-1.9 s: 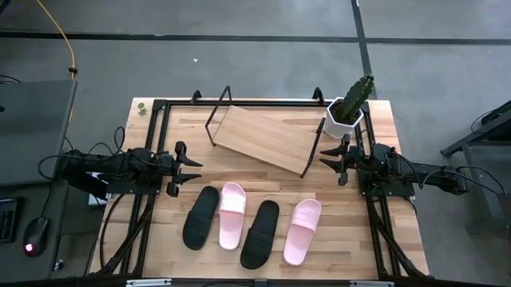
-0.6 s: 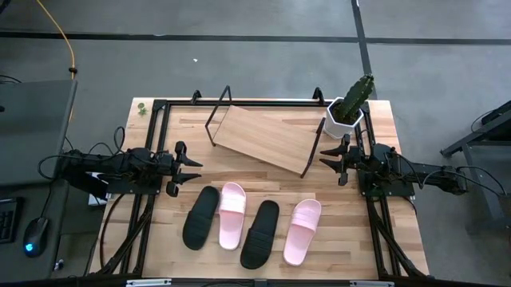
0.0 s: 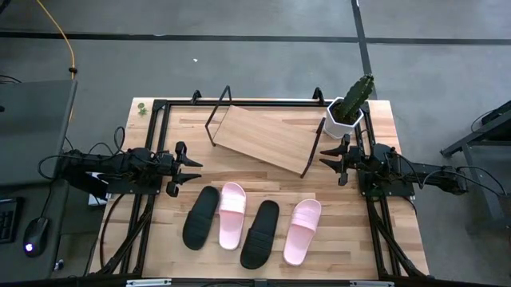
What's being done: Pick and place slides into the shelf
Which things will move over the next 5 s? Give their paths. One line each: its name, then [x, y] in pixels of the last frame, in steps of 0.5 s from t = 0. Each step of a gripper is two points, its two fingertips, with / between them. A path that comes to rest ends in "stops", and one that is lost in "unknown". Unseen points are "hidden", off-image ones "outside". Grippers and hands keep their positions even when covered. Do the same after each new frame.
robot's left gripper: [202, 167]/[201, 175] [202, 167]/[201, 175] [202, 166]/[200, 174] [201, 166]/[200, 174] [198, 159]/[197, 167] [188, 145]/[187, 153] [191, 143]/[190, 151] [195, 145]/[194, 153] stops
robot's right gripper: [319, 159]/[319, 153] [319, 159]/[319, 153] [319, 159]/[319, 153] [319, 159]/[319, 153] [322, 158]/[322, 152] [332, 149]/[332, 142] [323, 136]/[323, 128] [307, 154]/[307, 146] [304, 192]/[304, 183] [299, 222]/[299, 213] [300, 232]/[300, 224]

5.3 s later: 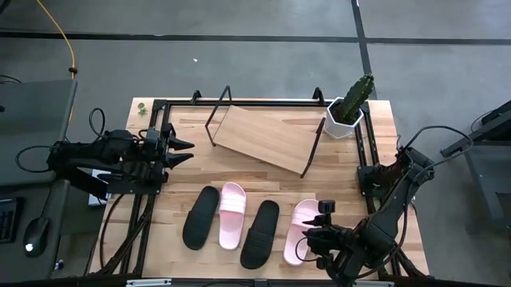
robot's right gripper: [303, 231]/[303, 223] [304, 234]/[304, 227] [298, 230]/[298, 223] [301, 241]/[301, 234] [304, 236]/[305, 229] [303, 234]/[304, 222] [303, 232]/[303, 221] [302, 228]/[303, 217] [303, 226]/[304, 216] [305, 223]/[306, 214] [302, 222]/[303, 217]

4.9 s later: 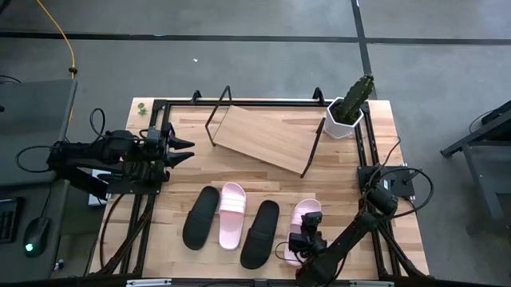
pink slide sandal: [303, 232] [303, 230] [304, 229] [303, 226] [299, 220] [288, 206] [275, 183] [263, 172] [258, 165] [257, 163] [254, 162]
robot's left gripper: [195, 145]/[195, 153] [195, 145]/[195, 153] [196, 146]/[195, 154] [203, 154]/[202, 163] [213, 165]/[211, 174] [210, 175]/[209, 184] [210, 175]/[209, 183] [217, 174]/[217, 183] [234, 182]/[234, 189] stops
robot's right gripper: [302, 223]/[303, 216] [303, 220]/[303, 220] [305, 218]/[305, 218] [303, 213]/[303, 213] [304, 207]/[304, 207] [288, 192]/[288, 192] [275, 165]/[275, 165] [258, 156]/[258, 156] [258, 149]/[258, 149] [259, 143]/[259, 143] [255, 146]/[255, 146]

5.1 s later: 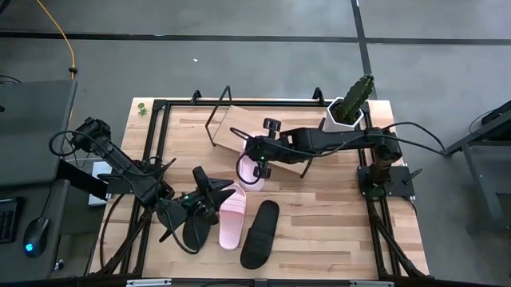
pink slide sandal: [253, 162] [251, 159] [244, 161] [241, 163] [239, 166] [240, 166] [240, 164] [237, 160] [232, 154] [235, 152] [245, 141]
robot's left gripper: [234, 182]/[235, 189] [234, 183]/[235, 190] [235, 181]/[236, 192] [238, 177]/[239, 188] [238, 177]/[240, 188] [240, 180]/[240, 186] [238, 179]/[238, 182] [235, 176]/[236, 178] [234, 165]/[234, 167] [239, 162]/[239, 165] [241, 150]/[241, 152]
robot's right gripper: [253, 146]/[253, 145] [251, 143]/[251, 143] [245, 143]/[245, 143] [242, 147]/[242, 146] [238, 149]/[238, 149] [238, 149]/[239, 148] [241, 147]/[241, 147] [243, 148]/[243, 147] [246, 151]/[247, 146] [250, 149]/[250, 143] [253, 151]/[253, 145]

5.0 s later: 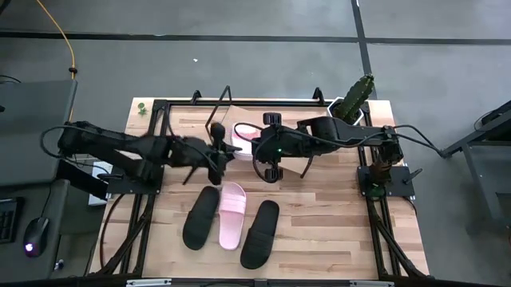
pink slide sandal: [245, 141] [241, 123] [239, 115] [235, 112] [232, 111] [234, 111] [234, 112] [231, 114] [228, 116] [226, 118] [224, 120]
wooden shelf with black frame: [265, 138] [265, 138] [265, 138] [265, 138] [265, 138] [266, 137] [265, 137] [262, 137] [259, 138] [256, 139] [254, 140]
robot's left gripper: [241, 150]/[241, 152] [236, 127]/[236, 130] [231, 118]/[231, 121] [227, 116]/[227, 118] [224, 116]/[224, 118] [228, 117]/[228, 119] [228, 116]/[227, 120] [221, 116]/[221, 123] [219, 114]/[219, 127] [216, 119]/[215, 132] [213, 119]/[213, 132]
robot's right gripper: [253, 151]/[253, 145] [253, 156]/[253, 150] [250, 157]/[249, 151] [247, 159]/[246, 153] [247, 163]/[246, 157] stops

